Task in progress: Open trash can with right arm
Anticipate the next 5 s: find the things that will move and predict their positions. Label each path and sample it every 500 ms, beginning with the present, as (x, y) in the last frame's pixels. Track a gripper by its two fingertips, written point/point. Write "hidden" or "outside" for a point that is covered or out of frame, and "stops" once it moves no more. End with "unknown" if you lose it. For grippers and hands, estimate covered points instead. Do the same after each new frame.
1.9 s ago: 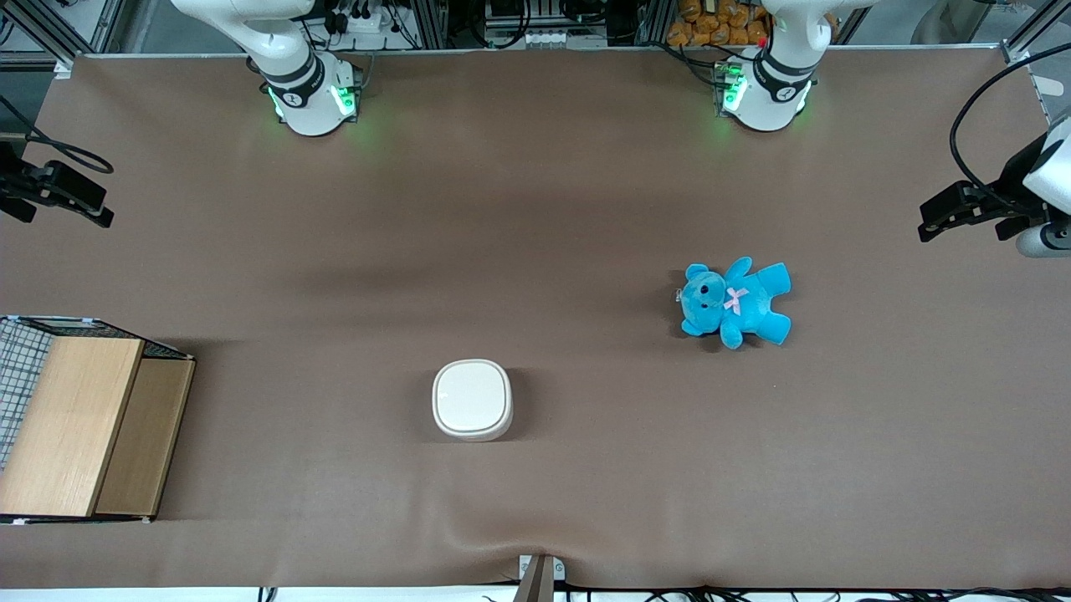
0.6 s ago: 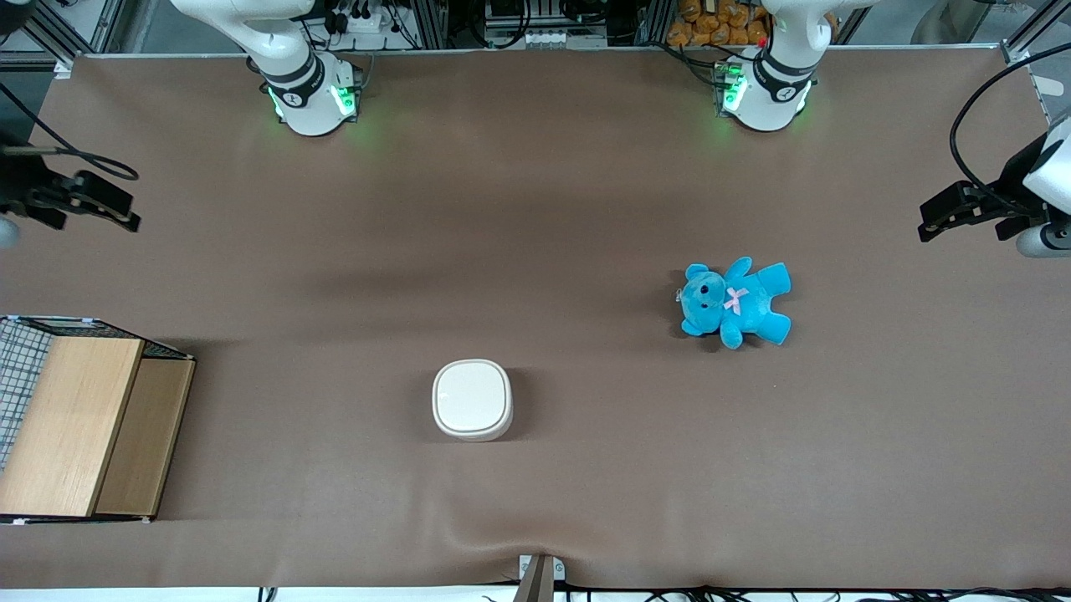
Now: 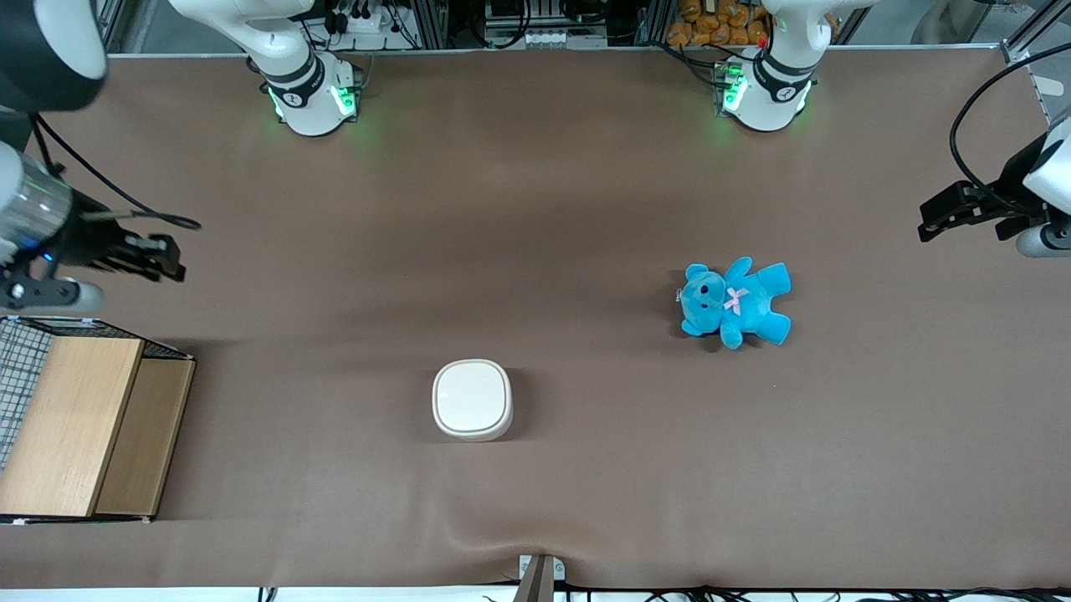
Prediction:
gripper: (160, 276)/(184, 275) (241, 316)/(241, 316) (340, 361)/(341, 361) (416, 392)/(417, 392) (437, 395)/(437, 395) stops

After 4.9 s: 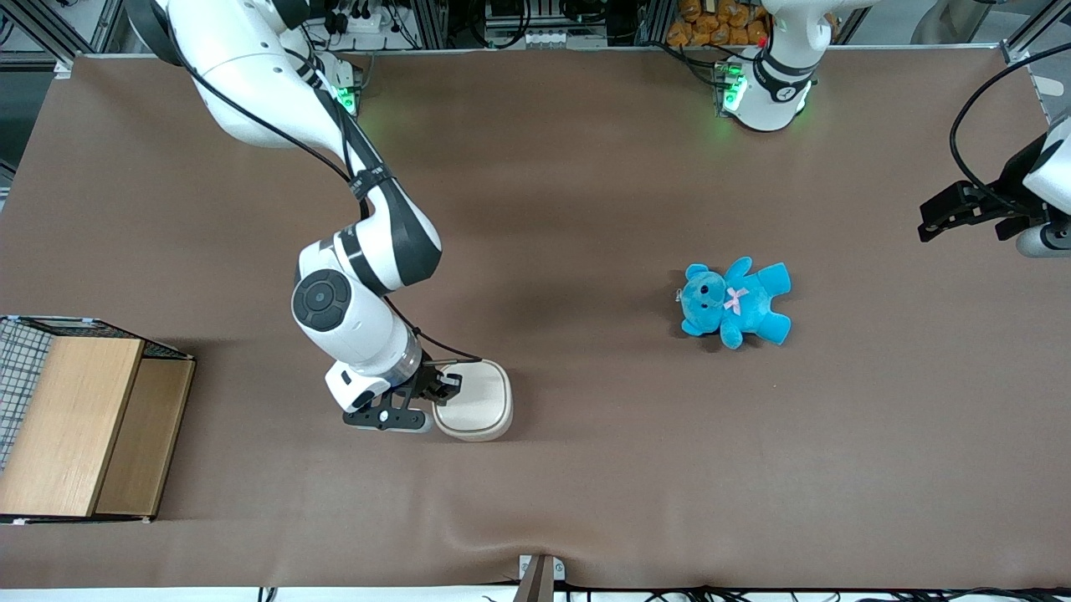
gripper: (443, 401)/(444, 401) (444, 398)/(444, 398) (467, 381)/(468, 381) (494, 368)/(495, 368) (432, 332)/(448, 336) (322, 281)/(375, 293) (235, 274)/(292, 283) (139, 223)/(204, 229) (87, 193)/(153, 200) (67, 177)/(132, 183) (42, 189)/(114, 195)

